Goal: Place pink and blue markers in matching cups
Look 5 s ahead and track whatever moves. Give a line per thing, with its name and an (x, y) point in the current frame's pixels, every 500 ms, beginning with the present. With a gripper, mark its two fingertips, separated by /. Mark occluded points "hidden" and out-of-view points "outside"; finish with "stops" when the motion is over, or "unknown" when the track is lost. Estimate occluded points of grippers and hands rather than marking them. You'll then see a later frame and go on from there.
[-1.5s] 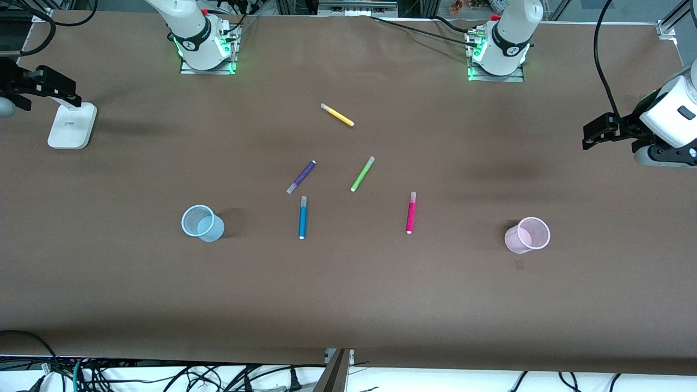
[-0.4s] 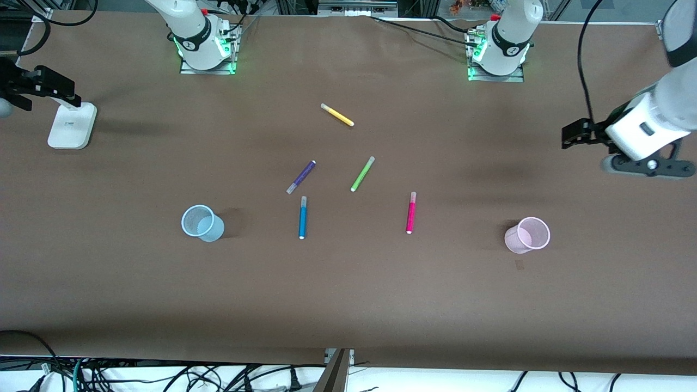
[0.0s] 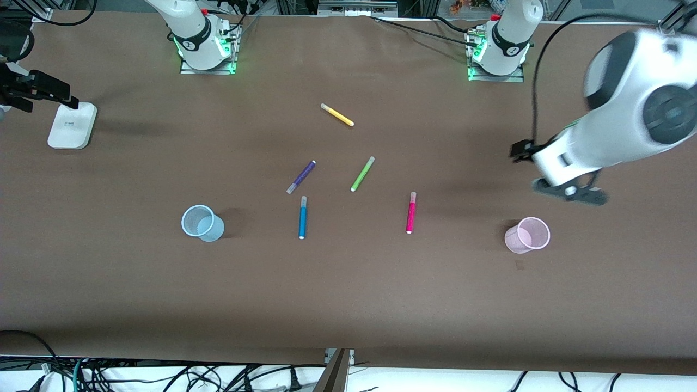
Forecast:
pink marker: (411, 212) (411, 212) (411, 212) (417, 210) (434, 205) (451, 200) (498, 198) (535, 210) (540, 223) (531, 232) (531, 234)
robot's left gripper: (518, 158)/(556, 166) (440, 188)/(472, 200) (398, 193)/(426, 202) (399, 193)/(422, 200) (412, 194)/(417, 196) (443, 178)/(449, 179) (506, 167)/(513, 169) (559, 185)/(564, 189) (567, 198)/(571, 203) (551, 198)/(563, 211) (548, 184)/(578, 202)
robot's right gripper: (33, 107)/(75, 105) (41, 103)/(82, 100) (47, 108)/(87, 104) (56, 112)/(96, 107) (119, 144)/(159, 142) (184, 172)/(221, 170) (253, 188)/(285, 185) (282, 202)/(312, 197) (287, 216)/(315, 212) (294, 219)/(312, 216) (302, 219)/(308, 218)

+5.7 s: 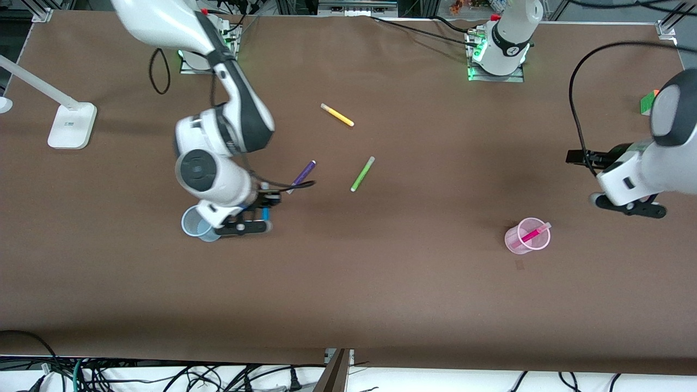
blue marker: (266, 208) (222, 199) (209, 200) (200, 206) (203, 223) stops
robot's left gripper: (571, 159)/(610, 166) (575, 147)/(618, 148) (589, 142)/(636, 142) (584, 140)/(631, 141) (570, 138)/(616, 141) (574, 139)/(621, 141) stops
robot's right gripper: (263, 206)/(269, 206) (219, 198)/(225, 199) (205, 196)/(210, 198) (200, 198)/(204, 201) (194, 196)/(205, 205) (169, 198)/(186, 206) (108, 159)/(146, 161) (68, 111)/(111, 112) (72, 112)/(115, 113) (68, 105)/(111, 107) (53, 91)/(96, 92)

